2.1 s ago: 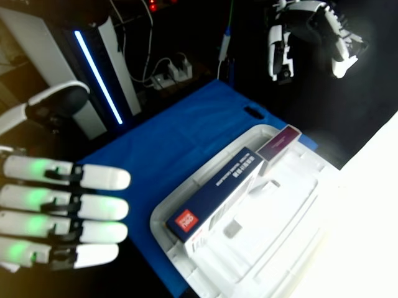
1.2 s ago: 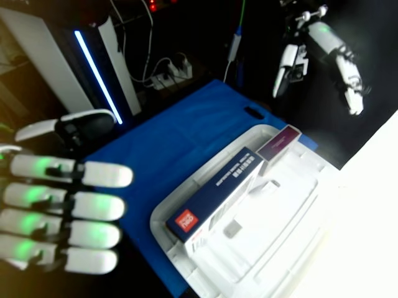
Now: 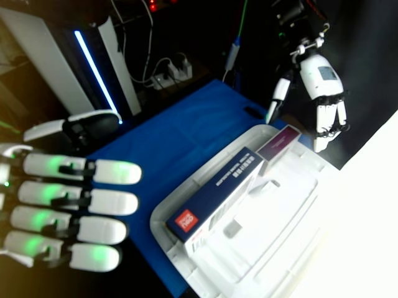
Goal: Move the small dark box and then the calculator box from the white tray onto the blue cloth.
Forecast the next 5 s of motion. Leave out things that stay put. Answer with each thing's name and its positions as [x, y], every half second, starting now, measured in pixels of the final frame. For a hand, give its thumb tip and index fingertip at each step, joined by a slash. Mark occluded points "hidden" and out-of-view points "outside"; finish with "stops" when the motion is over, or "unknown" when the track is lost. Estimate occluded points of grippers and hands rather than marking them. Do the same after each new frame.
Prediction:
small dark purple and white box: [277, 150] [277, 150] [274, 148] [277, 139] [261, 122] [233, 110] [215, 104] [211, 108] [211, 112] [211, 116] [211, 116]
left robot hand: [119, 119]/[141, 173] [119, 118]/[139, 169] [112, 106]/[141, 161] [114, 107]/[139, 158] [114, 107]/[138, 160] [114, 107]/[138, 160] [116, 106]/[140, 158] [117, 106]/[144, 156] [117, 106]/[145, 156] [126, 115]/[160, 170] [144, 136]/[190, 207]
right robot hand: [267, 123]/[317, 151] [259, 131]/[305, 162] [275, 132]/[287, 153] [277, 125]/[292, 149] [267, 107]/[278, 133] [244, 96]/[250, 121] [228, 92]/[230, 115] [223, 96]/[226, 119] [219, 98]/[226, 124] [215, 96]/[230, 125] [217, 90]/[238, 117]

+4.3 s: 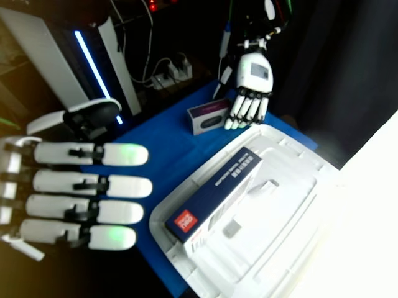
navy and white calculator box: [214, 199] [214, 199] [214, 199] [214, 199] [214, 199] [214, 199] [216, 196] [216, 191] [210, 164] [200, 138] [188, 133]
left robot hand: [119, 106]/[147, 155] [137, 127]/[178, 192] [154, 149]/[208, 229] [172, 170]/[239, 266] [179, 178]/[237, 267] [183, 190]/[230, 262] [173, 206]/[203, 229] [172, 200]/[203, 223] [166, 177]/[200, 196] [154, 155]/[192, 168] [148, 149]/[184, 159]
right robot hand: [214, 99]/[227, 128] [216, 93]/[235, 120] [218, 87]/[243, 113] [220, 81]/[251, 106] [213, 78]/[244, 104] [210, 78]/[239, 104] [210, 80]/[239, 107] [214, 81]/[244, 107] [234, 78]/[279, 100] [246, 77]/[295, 96] [246, 77]/[297, 96]

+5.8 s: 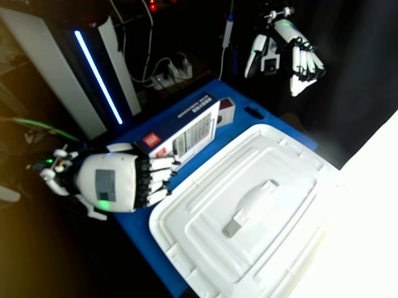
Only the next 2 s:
left robot hand: [146, 148]/[177, 158] [149, 124]/[191, 154] [145, 106]/[195, 146] [138, 99]/[192, 139] [133, 93]/[187, 131]

